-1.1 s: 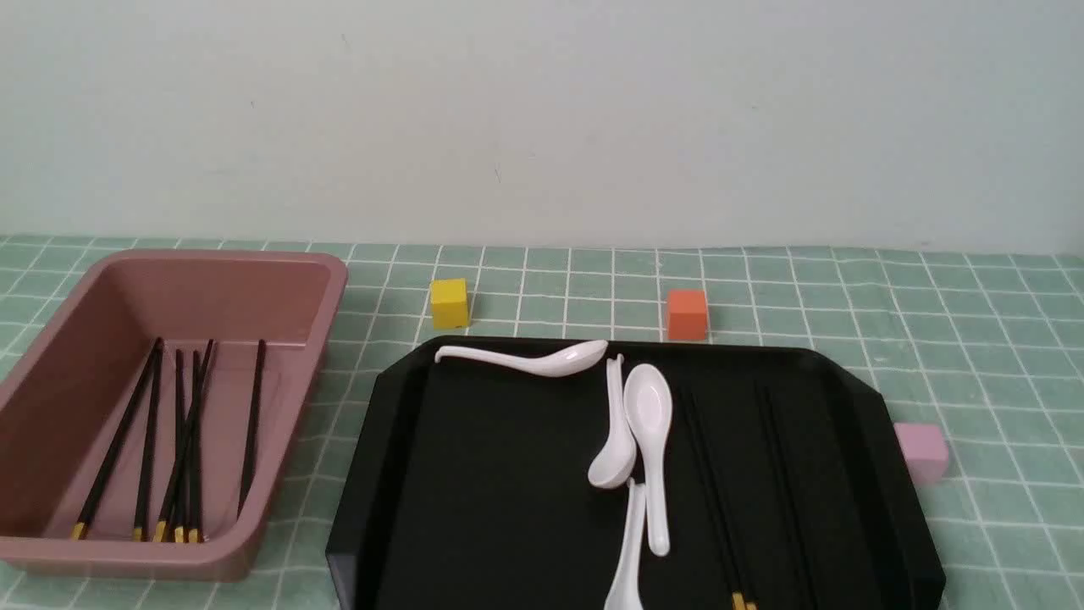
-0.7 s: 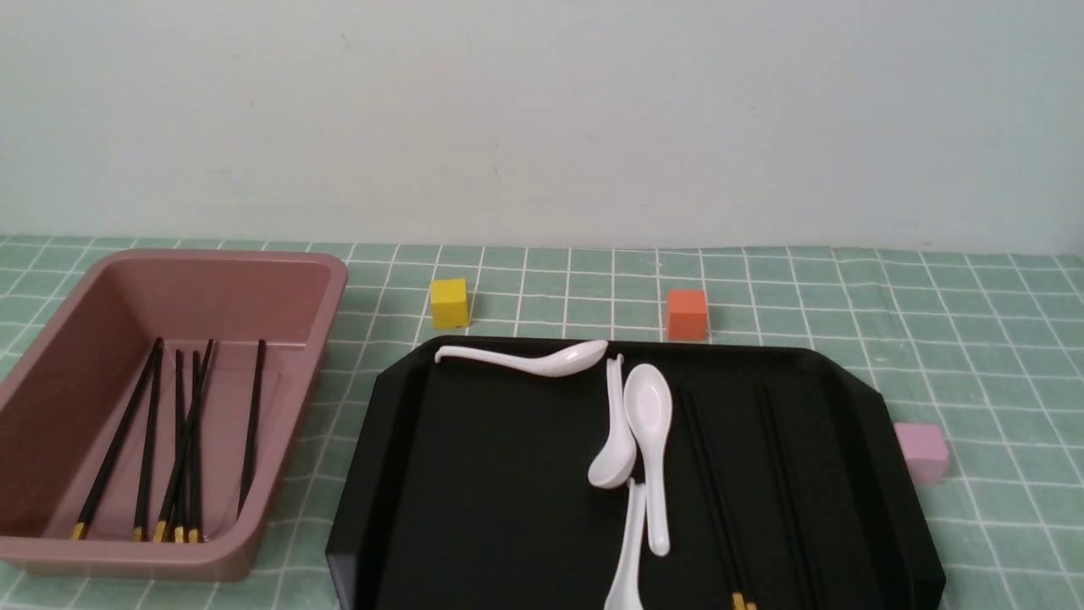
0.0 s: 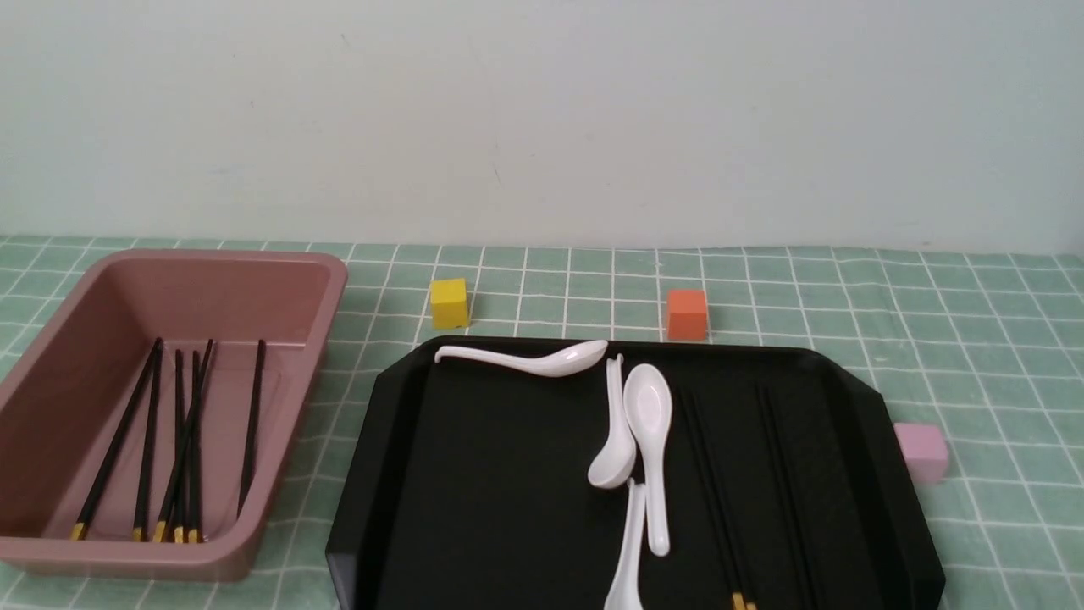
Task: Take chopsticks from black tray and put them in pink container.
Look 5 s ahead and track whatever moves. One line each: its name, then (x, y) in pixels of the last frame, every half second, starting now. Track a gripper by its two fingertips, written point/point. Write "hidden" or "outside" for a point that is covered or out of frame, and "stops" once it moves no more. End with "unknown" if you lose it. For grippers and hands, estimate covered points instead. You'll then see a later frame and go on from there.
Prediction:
black chopstick with gold tip: (711, 498) (711, 498) hidden hidden hidden (723, 459) (496, 340) (252, 320) (178, 457) (186, 454) (186, 454)
black chopstick with gold tip: (720, 502) (720, 502) hidden hidden hidden (728, 459) (502, 340) (278, 310) (234, 432) stops
robot's right gripper: outside outside outside outside outside/(777, 601) outside (612, 395)/(636, 391) (151, 406)/(180, 402) (232, 420)/(273, 407) (694, 313)/(694, 313) (907, 596)/(908, 596)

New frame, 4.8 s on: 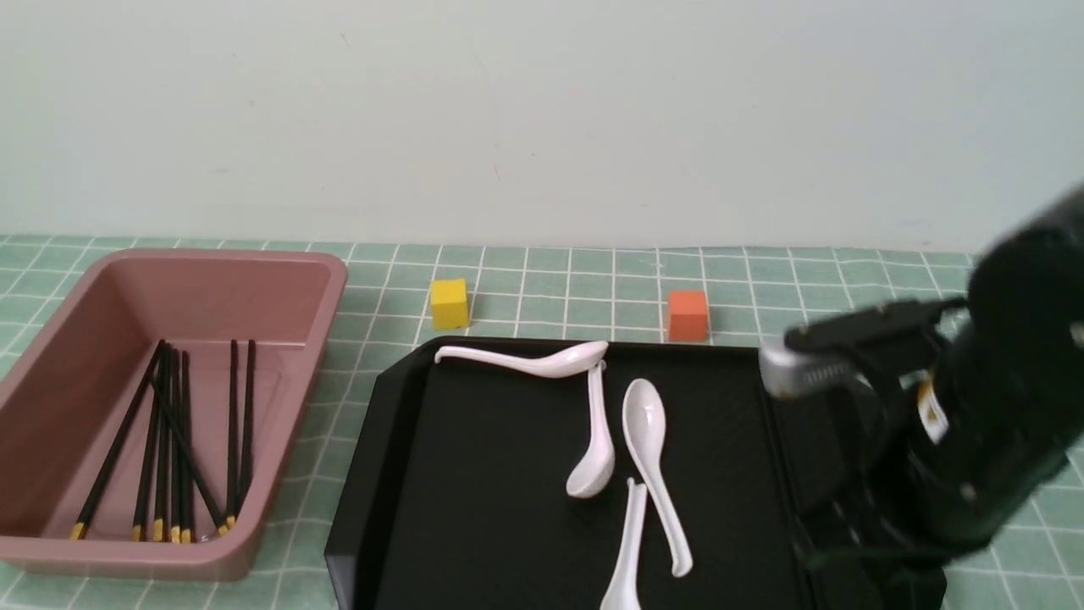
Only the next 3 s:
robot's right gripper: (870, 554)/(871, 554) (951, 581)/(952, 580) (947, 582)/(949, 581) (985, 582)/(987, 581) outside outside outside

